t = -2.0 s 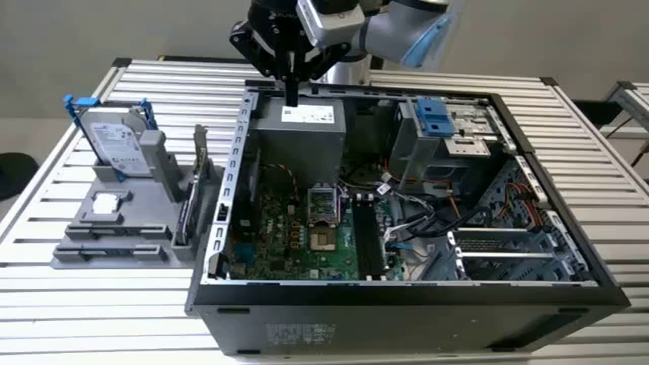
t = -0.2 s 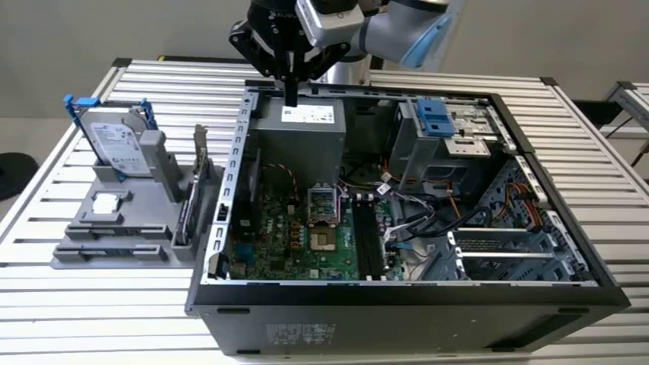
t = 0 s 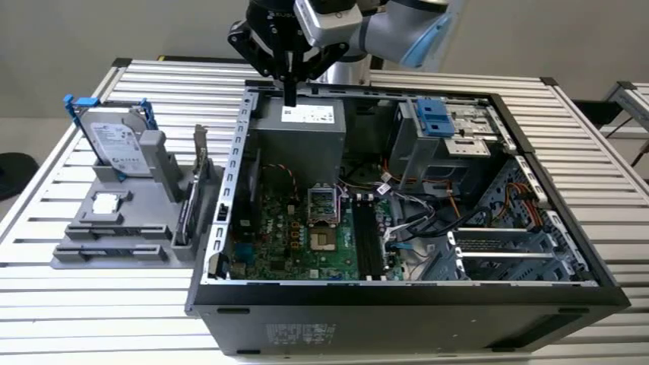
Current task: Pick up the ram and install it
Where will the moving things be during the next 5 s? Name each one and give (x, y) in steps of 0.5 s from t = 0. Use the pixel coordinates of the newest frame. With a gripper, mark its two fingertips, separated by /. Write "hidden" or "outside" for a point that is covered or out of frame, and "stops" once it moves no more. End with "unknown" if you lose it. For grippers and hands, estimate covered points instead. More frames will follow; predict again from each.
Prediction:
gripper: (292, 102)/(292, 102) (290, 102)/(290, 102) (285, 102)/(285, 102) (278, 102)/(278, 102) (272, 102)/(272, 102) (266, 102)/(266, 102) (260, 102)/(260, 102) (252, 102)/(252, 102) (244, 102)/(244, 102) (235, 102)/(235, 102) (229, 102)/(229, 102)

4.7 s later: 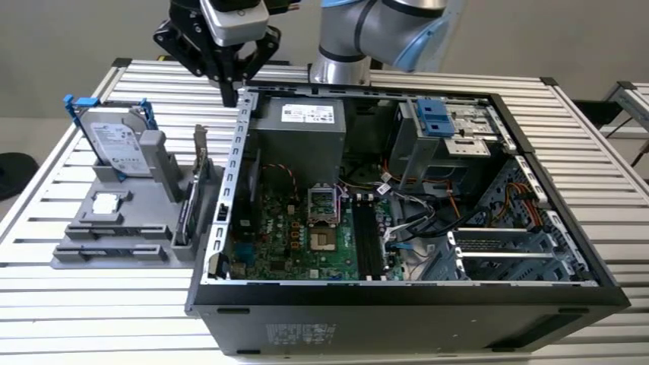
gripper: (233, 102)/(233, 102) (227, 102)/(227, 102) (220, 101)/(220, 101) (212, 101)/(212, 101) (206, 101)/(206, 101) (201, 101)/(201, 101) (196, 101)/(196, 101) (190, 100)/(190, 100) (185, 100)/(185, 100) (178, 100)/(178, 100) (172, 100)/(172, 100)

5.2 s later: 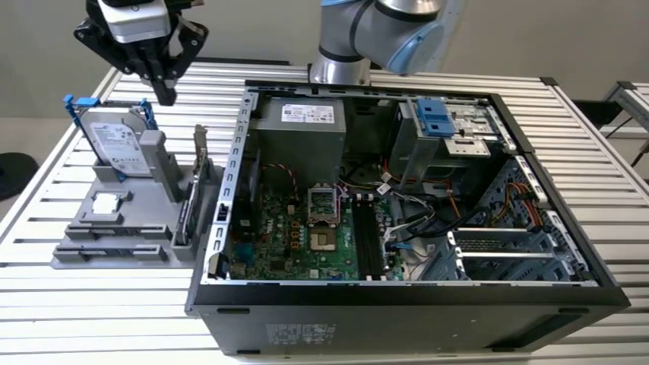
gripper: (170, 100)/(170, 100) (162, 100)/(162, 100) (155, 99)/(155, 99) (148, 99)/(148, 99) (141, 99)/(141, 99) (135, 99)/(135, 99) (129, 99)/(129, 99) (122, 98)/(122, 98) (116, 98)/(116, 98) (109, 98)/(109, 98) (102, 98)/(102, 98)

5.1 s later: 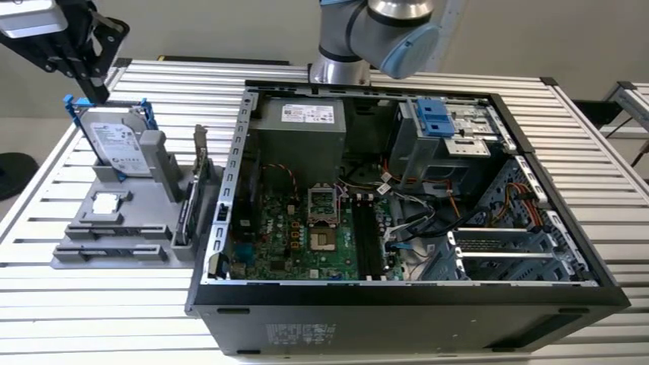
gripper: (101, 98)/(101, 98) (95, 97)/(95, 97) (90, 97)/(90, 97) (89, 97)/(89, 97) (89, 97)/(89, 97) (88, 99)/(88, 99) (86, 101)/(86, 101) (85, 104)/(85, 104) (84, 105)/(84, 105) stops

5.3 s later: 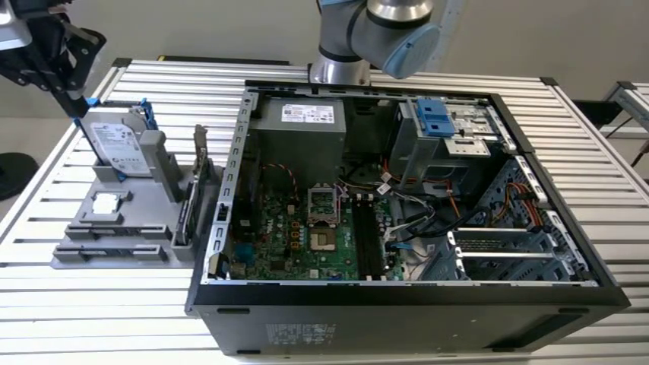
gripper: (80, 111)/(80, 111) (78, 113)/(78, 113) (77, 115)/(77, 115) (76, 117)/(76, 117) (74, 118)/(74, 118) (72, 119)/(72, 119) (70, 121)/(70, 121) (69, 123)/(69, 123) (67, 124)/(67, 124) stops

